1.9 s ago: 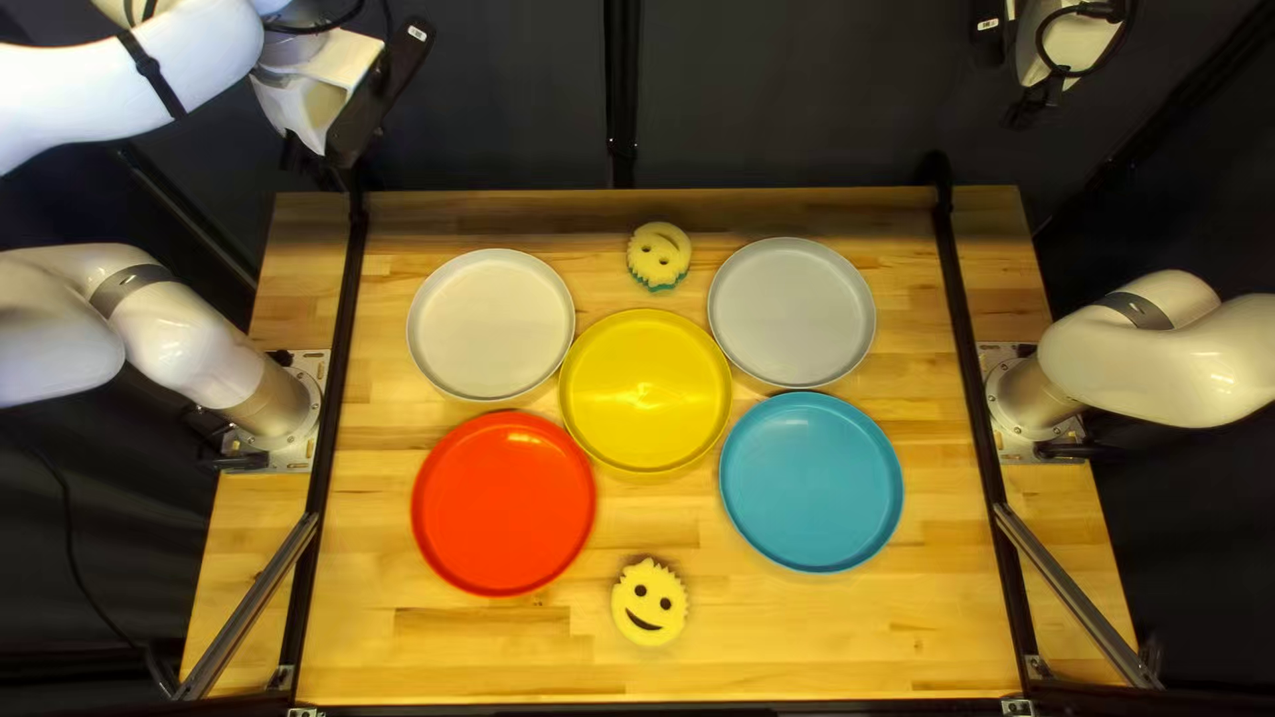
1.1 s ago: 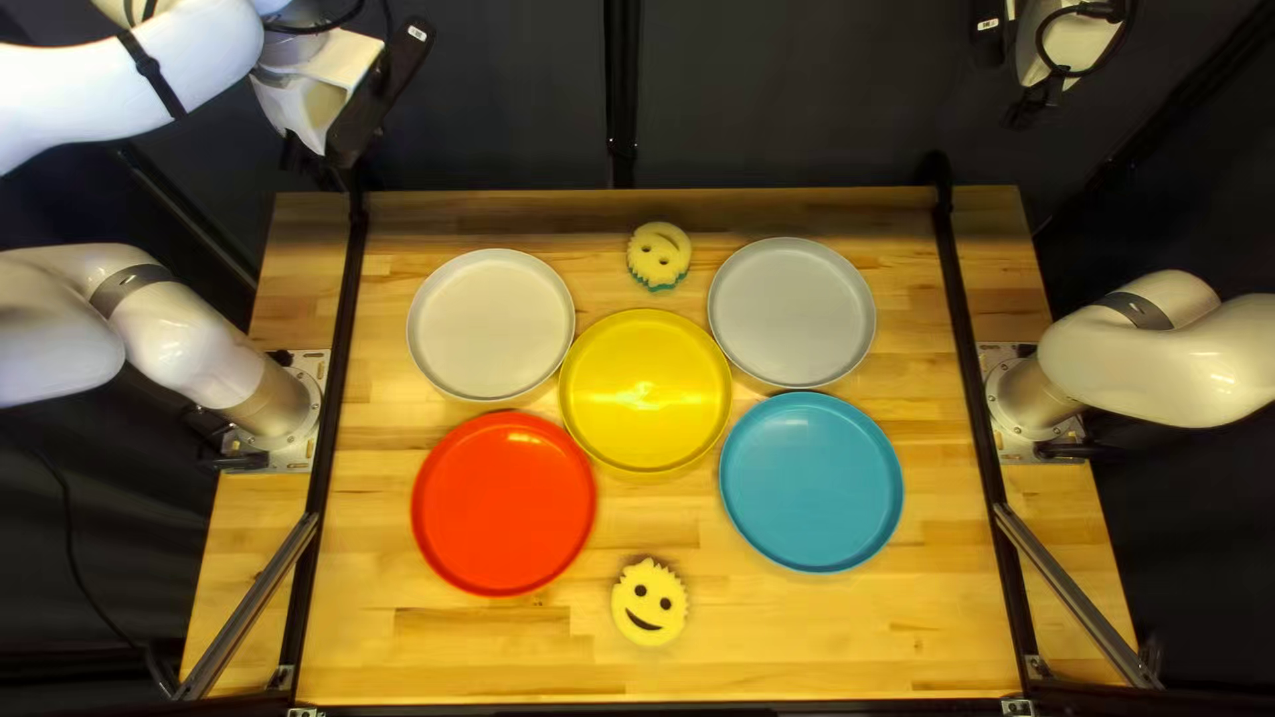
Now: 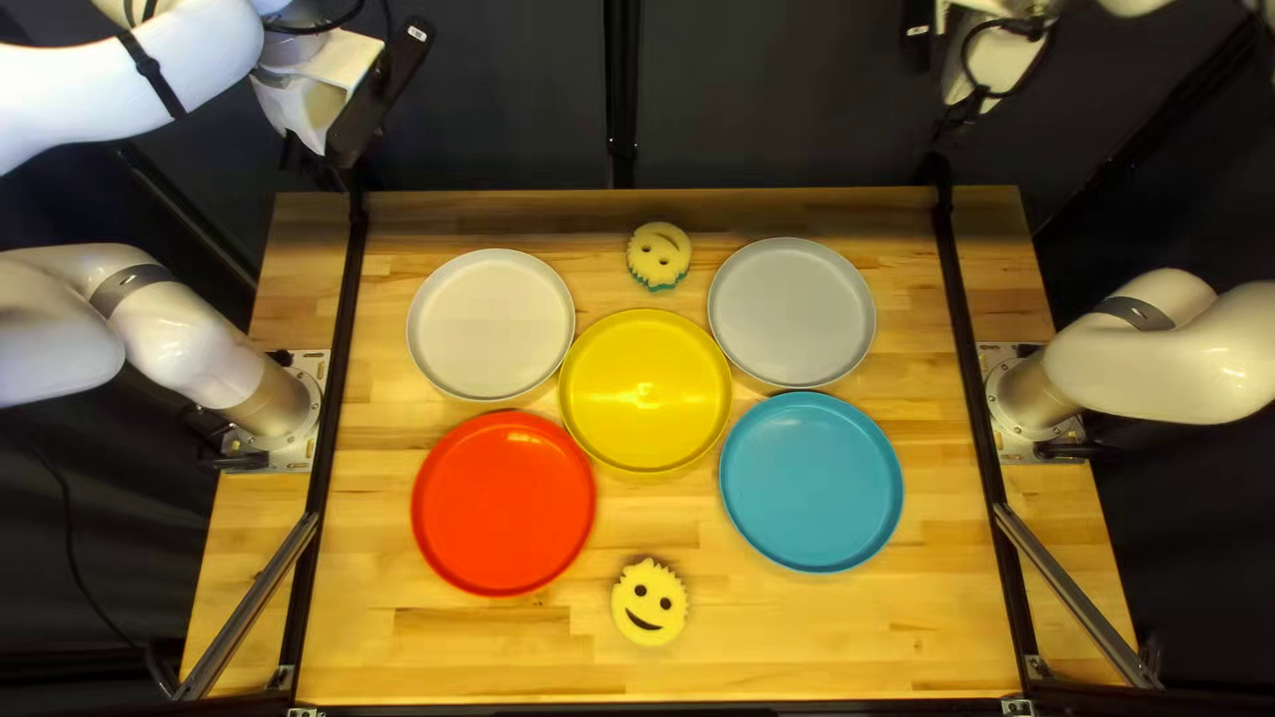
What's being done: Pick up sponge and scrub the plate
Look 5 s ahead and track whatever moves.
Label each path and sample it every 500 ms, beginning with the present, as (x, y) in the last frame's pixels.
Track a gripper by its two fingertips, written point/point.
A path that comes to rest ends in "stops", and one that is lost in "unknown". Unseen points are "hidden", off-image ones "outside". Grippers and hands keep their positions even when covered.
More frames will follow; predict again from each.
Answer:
robot's right gripper: (933, 148)/(939, 95) (887, 171)/(893, 119) (832, 194)/(840, 145) (757, 221)/(769, 175) (754, 220)/(766, 174) (699, 222)/(712, 179) (676, 242)/(687, 201) (676, 231)/(676, 228) (672, 239)/(678, 205) (678, 234)/(683, 194) (673, 240)/(676, 202)

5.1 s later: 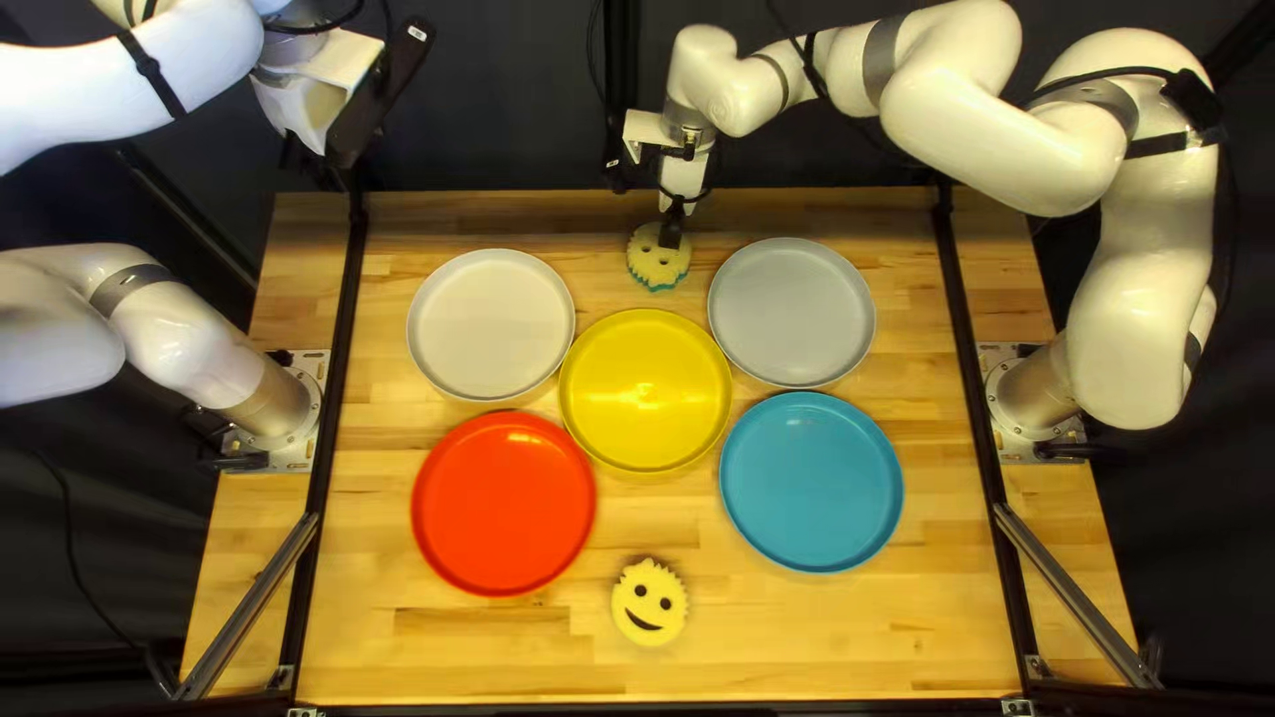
yellow and green smiley sponge: (657, 255) (658, 259) (662, 264) (663, 265) (666, 263) (670, 260) (673, 257) (708, 263) (742, 295) (754, 312) (756, 309)
robot's right gripper: (673, 226)/(673, 226) (674, 226)/(674, 226) (676, 231)/(676, 216) (681, 238)/(680, 198) (677, 240)/(676, 202) (673, 232)/(673, 232) (678, 227)/(678, 227) (721, 222)/(721, 222) (747, 267)/(747, 267) (763, 278)/(763, 278) (764, 286)/(764, 286)

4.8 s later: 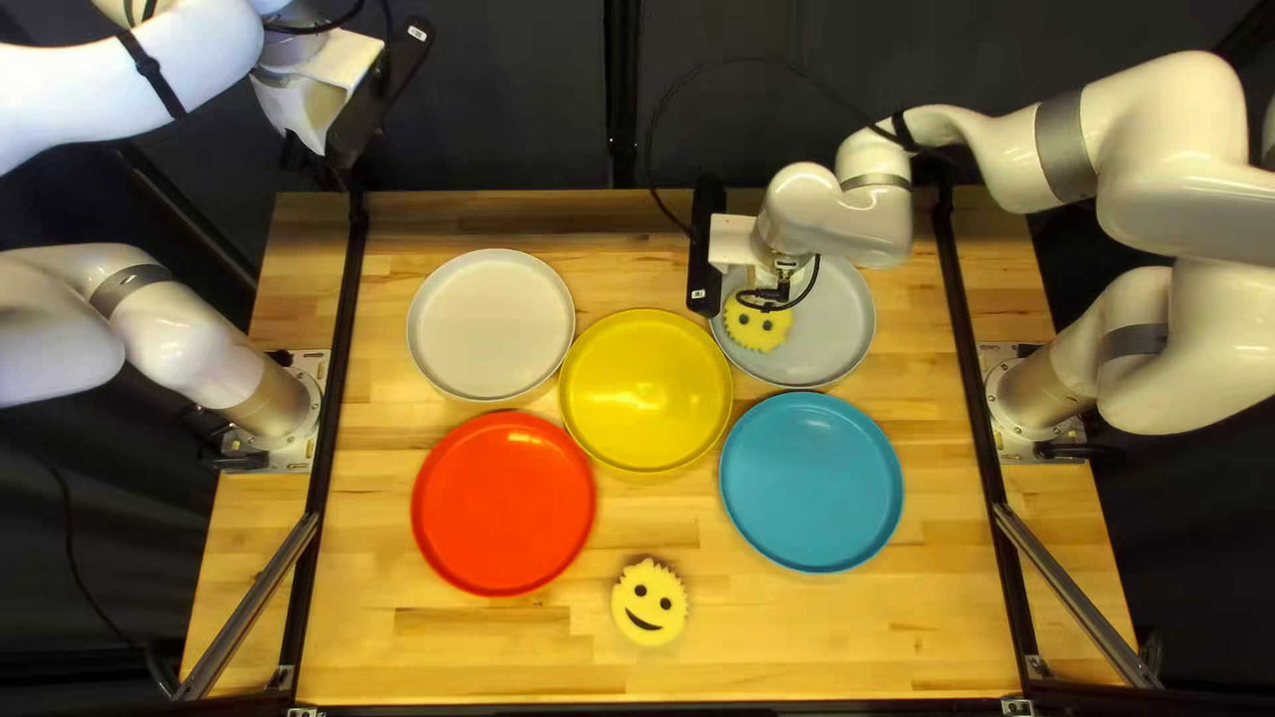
yellow and green smiley sponge: (757, 319) (753, 290) (756, 294) (769, 311) (774, 285) (788, 291) (801, 308) (805, 296) (810, 288) (825, 306) (823, 285)
robot's right gripper: (763, 286)/(763, 286) (760, 259)/(760, 259) (762, 255)/(762, 255) (775, 288)/(775, 288) (781, 250)/(781, 250) (791, 251)/(791, 251) (809, 290)/(809, 290) (809, 257)/(809, 257) (813, 253)/(813, 253) (826, 280)/(826, 280) (822, 252)/(822, 252)

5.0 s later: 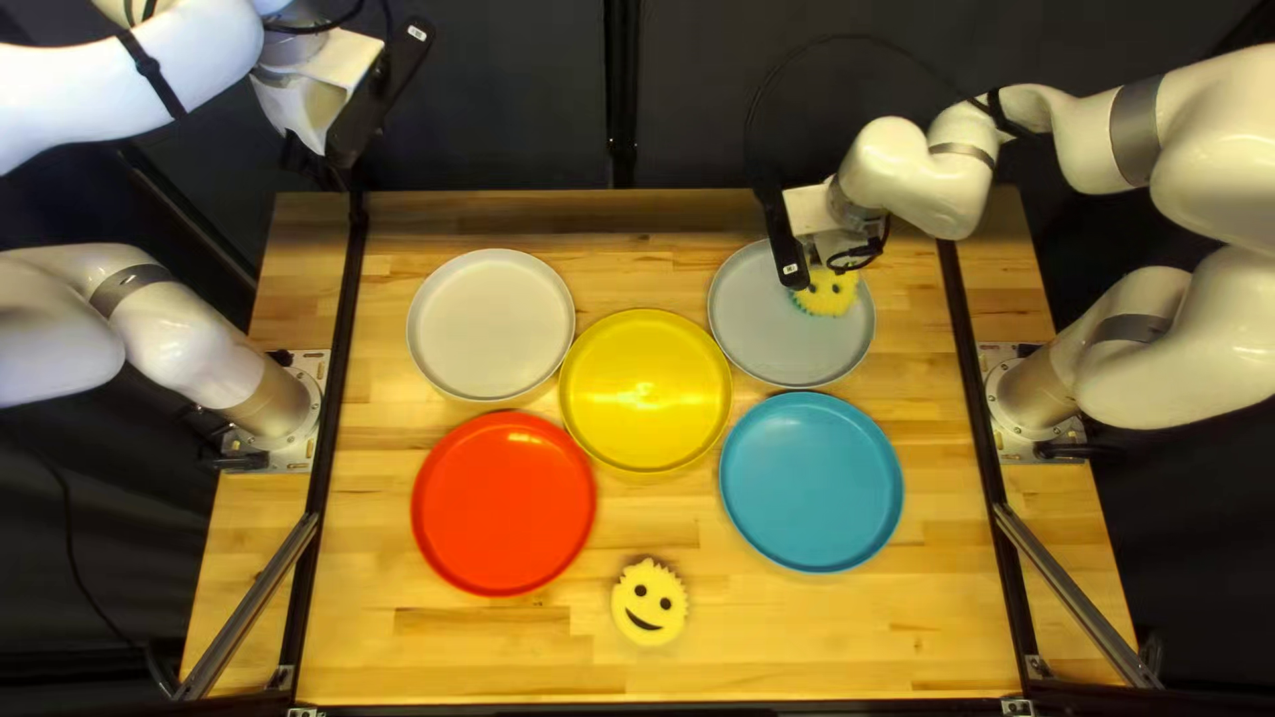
yellow and green smiley sponge: (823, 285) (826, 287) (812, 281) (799, 276) (785, 271) (774, 305) (770, 299) (764, 276) (765, 305) stops
robot's right gripper: (823, 253)/(823, 253) (827, 261)/(827, 261) (831, 297)/(831, 297) (809, 266)/(809, 266) (789, 241)/(789, 241) (777, 275)/(777, 275) (771, 271)/(771, 271) (767, 241)/(767, 241) (766, 277)/(766, 277) (763, 275)/(763, 275) (765, 252)/(765, 252)

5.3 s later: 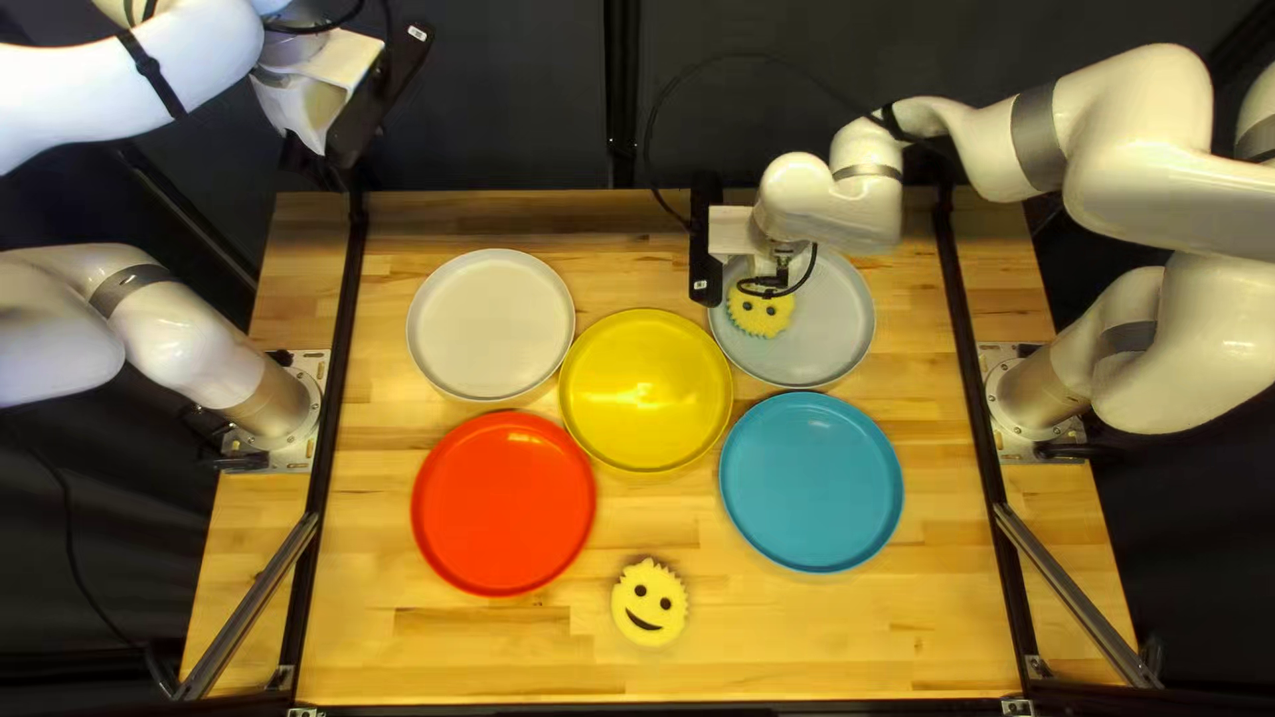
yellow and green smiley sponge: (759, 305) (776, 312) (778, 313) (786, 350) (796, 416) (797, 435) (794, 474) (787, 471) (781, 458) (778, 489) (788, 474)
robot's right gripper: (765, 275)/(765, 275) (779, 279)/(779, 279) (780, 280)/(780, 280) (787, 312)/(787, 312) (796, 388)/(796, 388) (797, 395)/(797, 395) (793, 436)/(793, 436) (781, 451)/(781, 451) (780, 414)/(780, 414) (778, 455)/(778, 455) (788, 438)/(788, 438)

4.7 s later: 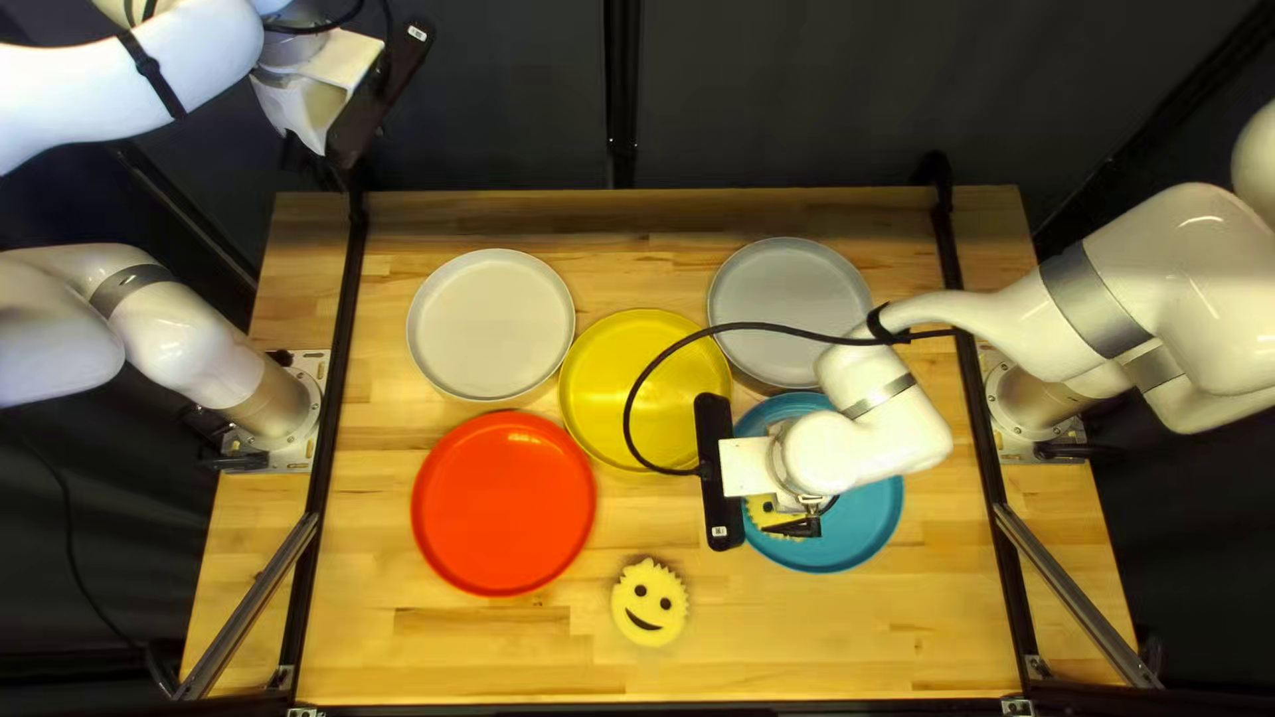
yellow and green smiley sponge: (781, 506) (791, 459) (803, 473) (814, 487) (826, 498) (838, 499) (851, 500) (856, 496) (858, 490) (860, 485) (842, 449)
robot's right gripper: (782, 468)/(782, 468) (792, 416)/(792, 416) (801, 422)/(801, 422) (806, 480)/(806, 480) (811, 437)/(811, 437) (811, 422)/(811, 422) (828, 476)/(828, 476) (822, 433)/(822, 433) (828, 433)/(828, 433) (839, 473)/(839, 473) (815, 418)/(815, 418)

